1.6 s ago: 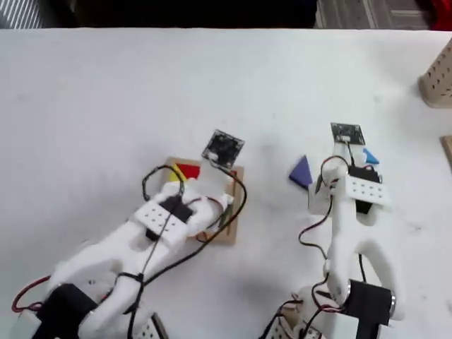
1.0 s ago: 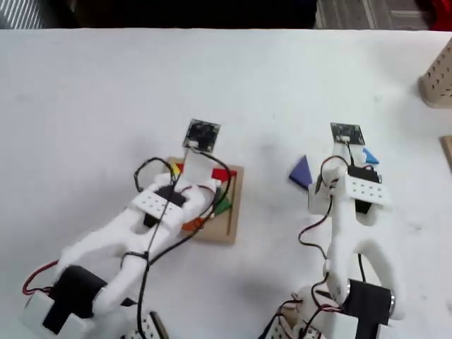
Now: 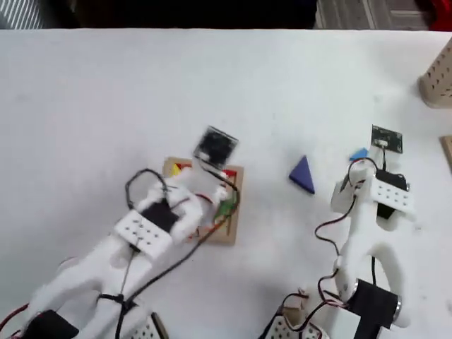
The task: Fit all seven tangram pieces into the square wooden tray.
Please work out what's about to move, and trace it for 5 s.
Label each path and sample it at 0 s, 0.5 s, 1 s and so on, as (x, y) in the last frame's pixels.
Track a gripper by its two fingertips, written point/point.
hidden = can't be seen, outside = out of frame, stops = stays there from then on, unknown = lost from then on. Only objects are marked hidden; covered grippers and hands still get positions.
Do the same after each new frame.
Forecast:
light blue triangle: (364, 156) hidden hidden hidden (363, 154) (357, 156) (351, 160) (352, 167) (352, 173) stops
left gripper: (199, 206)/(205, 208) (167, 192)/(173, 194) (148, 182)/(154, 184) (148, 179)/(153, 180) (147, 175)/(153, 177) stops
right gripper: (352, 202)/(359, 203) (355, 179)/(364, 182) (357, 163)/(369, 167) (359, 154)/(373, 161) (361, 146)/(377, 155) (354, 147)/(373, 154) (342, 153)/(366, 160) (347, 156)/(370, 163) (345, 167)/(367, 176) (345, 165)/(364, 177) (344, 164)/(363, 176)

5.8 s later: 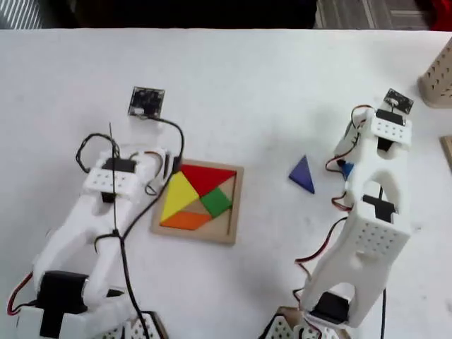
light blue triangle: (350, 171) (313, 171) (275, 172) (256, 180) (237, 189) (229, 192) (229, 191) (229, 191) (229, 191) stops
left gripper: (147, 175)/(153, 177) (145, 174)/(151, 176) (143, 174)/(149, 175) (141, 173)/(146, 174) (138, 172)/(144, 173) (148, 181)/(154, 182) (178, 198)/(184, 200) (205, 208)/(210, 211) (213, 207)/(219, 209) (215, 202)/(221, 205) (210, 198)/(216, 201)
right gripper: (342, 163)/(359, 174) (308, 163)/(326, 169) (273, 163)/(292, 163) (253, 171)/(272, 168) (232, 178)/(252, 174) (268, 178)/(288, 177) (311, 187)/(329, 188) (328, 196)/(343, 198) (332, 195)/(345, 197) stops

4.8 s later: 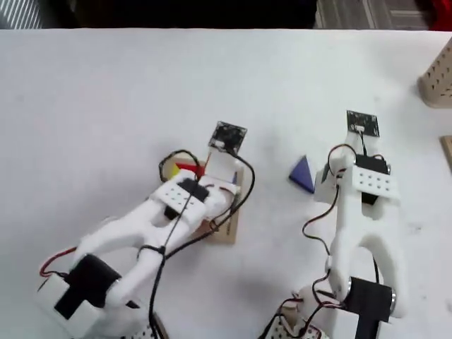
purple triangle: (303, 175) (303, 175) (303, 175) (303, 175) (301, 176) (298, 180) (291, 184) (288, 186) (289, 187) (288, 188) (285, 188)
left gripper: (215, 197)/(220, 200) (197, 196)/(202, 198) (158, 184)/(164, 187) (154, 182)/(160, 184) stops
right gripper: (332, 195)/(345, 197) (330, 195)/(343, 197) (310, 190)/(325, 191) (293, 176)/(313, 177) (292, 171)/(315, 173) (290, 170)/(313, 172) (283, 175)/(304, 173) (278, 183)/(298, 178) (281, 189)/(298, 180) (283, 192)/(297, 181) (283, 193)/(296, 180)

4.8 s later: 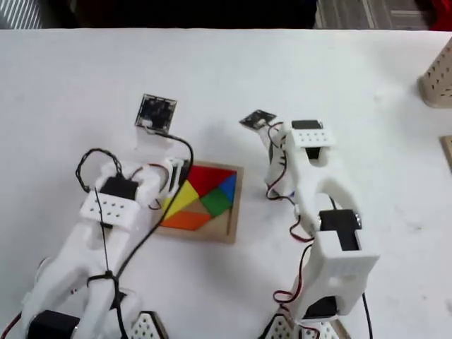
purple triangle: (287, 188) (281, 188) (277, 189) (278, 189) (277, 189) (275, 189) (250, 190) (219, 201) (207, 208) stops
left gripper: (153, 183)/(159, 185) (147, 181)/(153, 183) (141, 179)/(147, 181) (137, 178)/(143, 179) (137, 178)/(143, 179) (137, 178)/(143, 179) (120, 177)/(126, 177) (100, 177)/(106, 176) (94, 178)/(99, 176) (111, 186)/(116, 186) (149, 211)/(155, 213)
right gripper: (284, 194)/(296, 181) (282, 193)/(295, 180) (278, 192)/(293, 180) (264, 192)/(282, 180) (264, 193)/(282, 181) (261, 192)/(282, 181) (238, 194)/(257, 182) (211, 207)/(226, 194) (202, 208)/(218, 193) (239, 196)/(256, 185) (312, 199)/(328, 196)

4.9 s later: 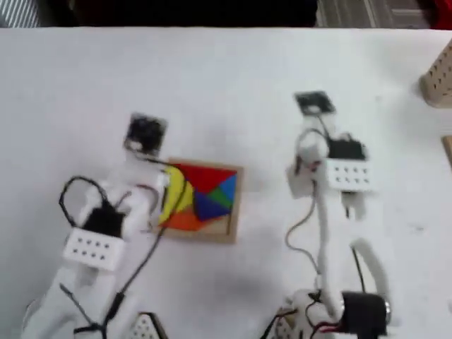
left gripper: (140, 205)/(145, 206) (187, 235)/(192, 239) (209, 234)/(213, 239) (215, 219)/(219, 224) (208, 203)/(212, 207) (198, 195)/(203, 199) (198, 203)/(202, 206) (200, 209)/(205, 212) (207, 211)/(211, 215) (213, 214)/(218, 218) (215, 219)/(219, 223)
right gripper: (305, 194)/(321, 190) (340, 220)/(352, 221) stops

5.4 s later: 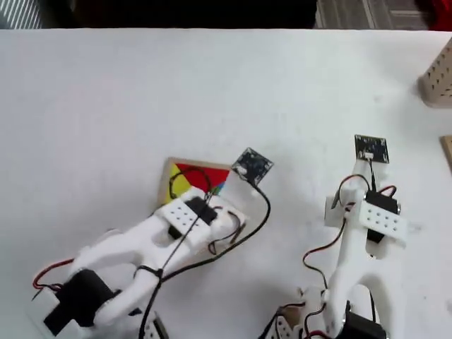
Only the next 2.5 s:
left gripper: (215, 223)/(219, 227) (163, 200)/(169, 202) (137, 222)/(142, 223) (116, 241)/(121, 242) (116, 246)/(122, 247) (117, 246)/(122, 247)
right gripper: (340, 219)/(352, 220) (342, 218)/(354, 219) (312, 235)/(322, 233) (288, 250)/(296, 246) (289, 250)/(296, 248) (290, 249)/(297, 249)

